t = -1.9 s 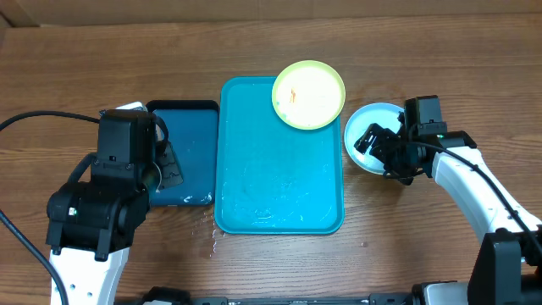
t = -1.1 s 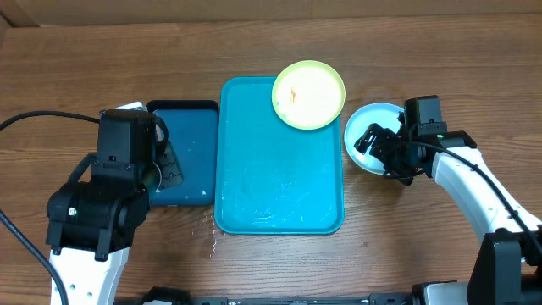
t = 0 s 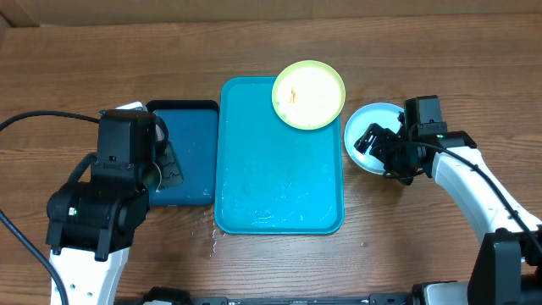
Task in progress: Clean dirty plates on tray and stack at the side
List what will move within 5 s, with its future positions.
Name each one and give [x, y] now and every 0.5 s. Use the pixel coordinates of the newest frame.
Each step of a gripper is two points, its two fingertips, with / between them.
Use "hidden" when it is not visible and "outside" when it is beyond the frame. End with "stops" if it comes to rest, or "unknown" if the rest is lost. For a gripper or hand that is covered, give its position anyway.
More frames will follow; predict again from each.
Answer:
yellow plate: [308, 95] [308, 95] [308, 95] [308, 95] [308, 95] [308, 95] [308, 95] [308, 95] [306, 99] [291, 134] [275, 163]
green sponge: [169, 161] [169, 161] [170, 159] [194, 144] [195, 139] [191, 148] stops
robot's left gripper: [155, 157]/[156, 157] [155, 156]/[156, 156] [160, 153]/[161, 153] [201, 154]/[201, 154] [189, 142]/[190, 142] stops
robot's right gripper: [356, 146]/[386, 167] [356, 146]/[387, 167] [356, 146]/[387, 167] [356, 145]/[386, 166] [350, 128]/[377, 145] [333, 57]/[367, 66] [339, 80]/[354, 83] [343, 93]/[347, 94] [347, 99]/[347, 99] [325, 137]/[325, 137] [309, 156]/[318, 158]

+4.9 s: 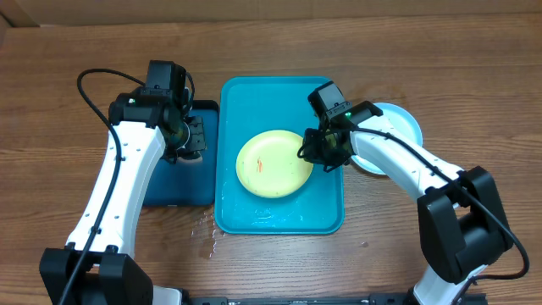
robot's right gripper: [311, 158]/[315, 158] [312, 166]/[322, 168] [312, 161]/[319, 162] [308, 152]/[314, 153] [309, 151]/[314, 151] [308, 151]/[312, 151] [310, 154]/[311, 154] [307, 160]/[320, 162] [314, 155]/[314, 155] [313, 154]/[313, 154] [308, 157]/[310, 158]

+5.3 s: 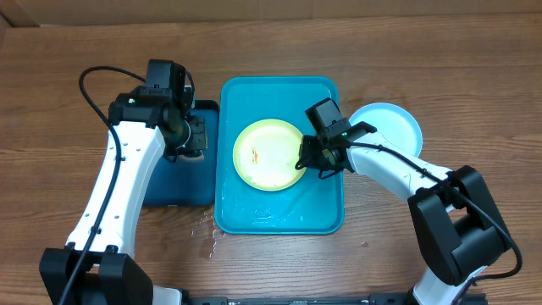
green sponge: [192, 147] [212, 141] [228, 149] [245, 156] [255, 152] [257, 143] [258, 157] [266, 146] [256, 154] [261, 151] [214, 147]
robot's left gripper: [192, 143]/[192, 143] [230, 136]/[231, 136] [251, 154]/[251, 154] [251, 158]/[251, 158] [273, 160]/[273, 160] [255, 144]/[255, 144] [254, 161]/[254, 161] [275, 149]/[275, 149] [252, 154]/[252, 154] [275, 162]/[275, 162] [201, 141]/[201, 141]

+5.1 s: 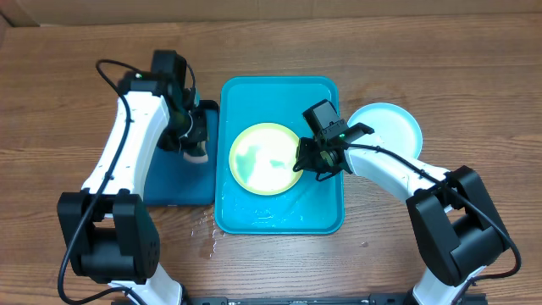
yellow plate: [266, 158] [266, 158] [266, 158] [266, 158] [267, 158] [267, 158] [268, 157] [270, 150] [269, 126] [245, 114] [199, 114]
green sponge: [196, 147] [190, 173] stops
robot's left gripper: [195, 147]/[195, 147] [181, 168]/[197, 166] [153, 136]/[180, 128] [86, 152]/[133, 124] stops
robot's right gripper: [305, 162]/[305, 162] [305, 162]/[305, 162] [299, 161]/[309, 162] [286, 158]/[321, 164] [306, 161]/[306, 161] [305, 160]/[308, 160] [307, 158]/[309, 159] [309, 157]/[309, 157] [319, 140]/[319, 140] [284, 113]/[284, 113] [235, 119]/[235, 119]

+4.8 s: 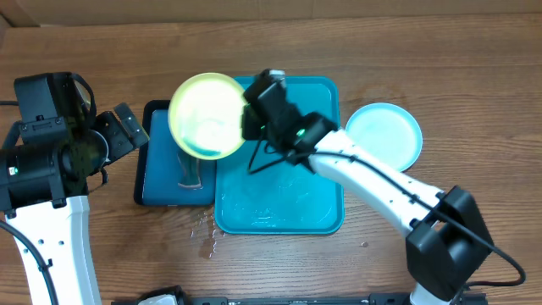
yellow plate: [209, 116] [184, 110] [178, 109] [203, 116] [242, 114] [274, 110] [279, 110] [280, 111] stops
robot's right gripper: [251, 116]/[251, 116] [220, 110]/[220, 110] [209, 83]/[210, 83] [184, 76]/[184, 76] [248, 93]/[250, 92] [287, 94]/[308, 94] [293, 103]/[313, 104] [296, 114]/[314, 115] [300, 118]/[316, 120] [301, 117]/[317, 119] [296, 107]/[330, 112]

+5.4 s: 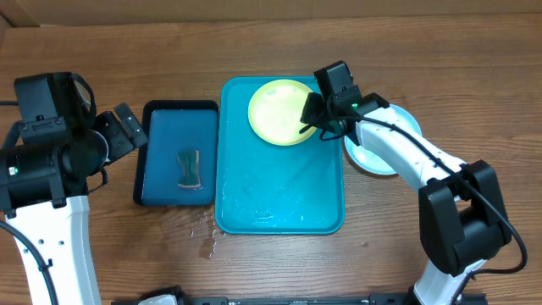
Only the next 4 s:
yellow plate: [284, 112] [284, 112] [283, 113] [278, 113] [255, 99] [198, 122] [172, 116] [164, 100] [177, 93]
robot's right gripper: [306, 111]/[323, 116] [311, 120]/[329, 128] [310, 125]/[321, 130] [316, 127]/[316, 127] [296, 103]/[296, 103] [239, 125]/[239, 125] [208, 102]/[208, 102] [203, 87]/[203, 87] [209, 86]/[209, 86]

